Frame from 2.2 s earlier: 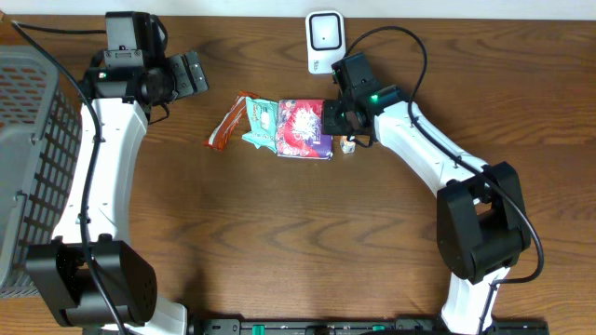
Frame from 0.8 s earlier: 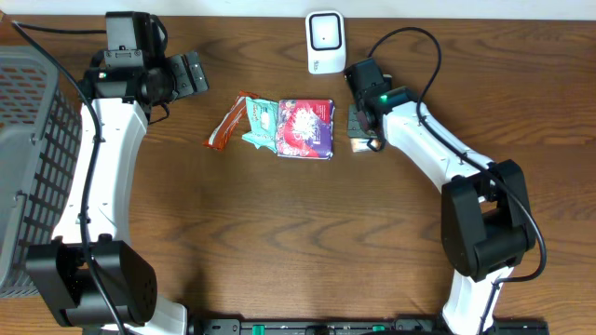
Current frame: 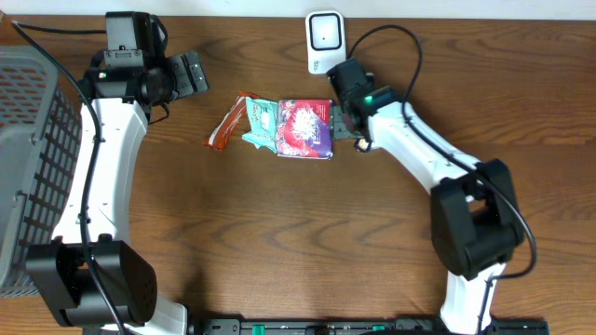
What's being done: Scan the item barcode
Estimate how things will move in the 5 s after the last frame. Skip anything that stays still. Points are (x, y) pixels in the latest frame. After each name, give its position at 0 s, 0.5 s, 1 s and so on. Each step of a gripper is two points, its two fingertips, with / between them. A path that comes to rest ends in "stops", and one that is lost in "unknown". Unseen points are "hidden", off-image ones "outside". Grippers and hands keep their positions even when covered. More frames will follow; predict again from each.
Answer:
small orange and white box: (367, 135) hidden hidden (330, 7) (319, 29) hidden hidden (543, 114) stops
red and purple package: (304, 128) (304, 128) (304, 128) (304, 128) (304, 128) (304, 128) (304, 128) (304, 128) (304, 128) (304, 128) (316, 131)
robot's right gripper: (340, 125)/(371, 125) (364, 135)/(365, 135) (347, 118)/(347, 118) (328, 20)/(328, 20) (318, 30)/(318, 30) (409, 26)/(409, 26) (541, 83)/(544, 84) (505, 76)/(541, 98) (377, 80)/(403, 92) (308, 104)/(339, 110) (310, 129)/(336, 133)

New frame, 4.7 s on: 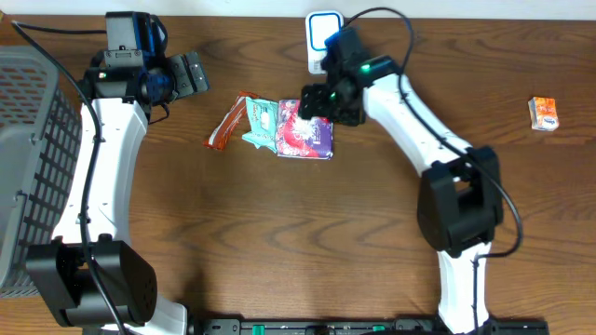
red and purple package: (304, 128) (324, 132) (340, 133) (356, 133) (362, 133) (362, 133) (356, 129) (352, 123) (363, 117) (384, 133) (393, 136)
robot's right gripper: (299, 114)/(330, 119) (333, 136)/(358, 138) (365, 129)/(397, 131) (347, 126)/(383, 122) (342, 123)/(371, 117) (322, 127)/(351, 114) (345, 135)/(345, 135) (334, 108)/(334, 108) (366, 111)/(367, 112) (412, 127)/(422, 137) (413, 126)/(444, 137)

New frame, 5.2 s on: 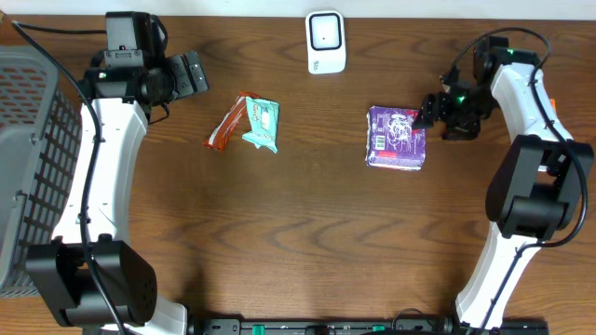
red and purple package: (396, 138) (398, 136) (409, 130) (400, 128) (392, 128) (392, 128) (383, 129) (361, 135) (352, 140) (349, 138) (336, 61)
robot's right gripper: (414, 126)/(441, 136) (405, 140)/(405, 140) (428, 117)/(428, 117) (409, 124)/(412, 123) (322, 115)/(365, 104) (395, 97)/(428, 99) (423, 112)/(423, 112) (366, 123)/(369, 123) (357, 122)/(390, 124) (361, 132)/(361, 132) (347, 50)/(347, 50)

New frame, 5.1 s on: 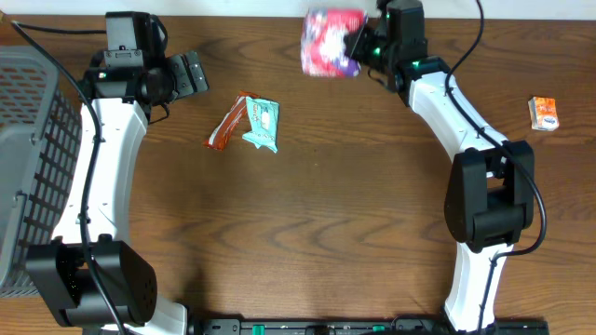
small orange and white box: (543, 114) (543, 114) (543, 114) (543, 114) (544, 114) (545, 114) (547, 114) (553, 113) stops
red and purple package: (332, 42) (323, 27) (324, 26) (375, 50) (454, 85) (502, 105) (505, 105) (515, 105) (521, 105) stops
robot's right gripper: (348, 34)/(348, 34) (342, 22)/(342, 22) (336, 24)/(336, 24) (476, 36)/(476, 36) (527, 90)/(527, 90) (535, 99)/(553, 112) (470, 75)/(470, 75) (482, 109)/(482, 109) (489, 103)/(493, 105) (379, 64)/(412, 81) (271, 101)/(300, 104)

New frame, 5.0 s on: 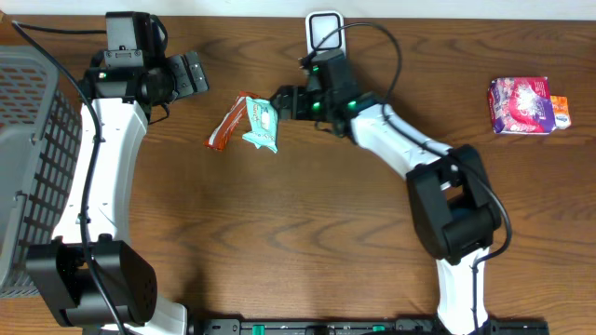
mint green packet: (262, 124) (262, 124) (269, 121) (303, 116) (323, 136) (334, 144) (351, 131) (357, 129) (354, 130) (350, 132) (346, 136)
robot's right gripper: (271, 101)/(300, 104) (239, 124)/(274, 119) (262, 133)/(269, 131) (305, 109)/(309, 109) (324, 152)/(325, 152) (330, 172)/(332, 171) (351, 140)/(355, 140) (337, 137)/(364, 135) (338, 123)/(372, 122) (360, 111)/(363, 111) (342, 121)/(342, 121)

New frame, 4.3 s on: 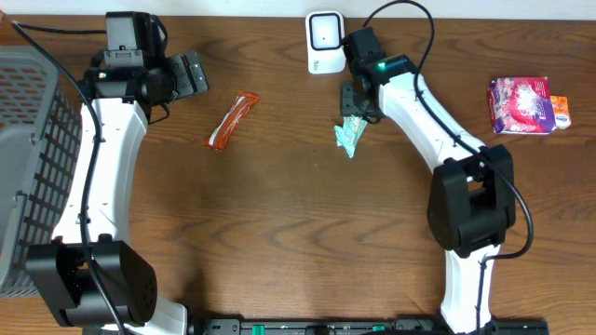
red and purple package: (521, 105) (521, 105) (521, 105) (521, 105) (521, 105) (521, 105) (521, 105) (521, 105) (521, 105) (521, 105) (536, 109)
mint green packet: (352, 131) (347, 134) (343, 138) (342, 137) (335, 136) (331, 101) (325, 29) (325, 25) (427, 69) (485, 96) (492, 108)
robot's right gripper: (353, 107)/(369, 108) (351, 119)/(351, 119) (335, 120)/(352, 121) (335, 134)/(368, 137) (330, 133)/(343, 137) (326, 97)/(328, 97) (326, 20)/(328, 21) (328, 24)/(330, 25) (462, 32)/(464, 33) (504, 86)/(506, 87) (496, 113)/(500, 115)

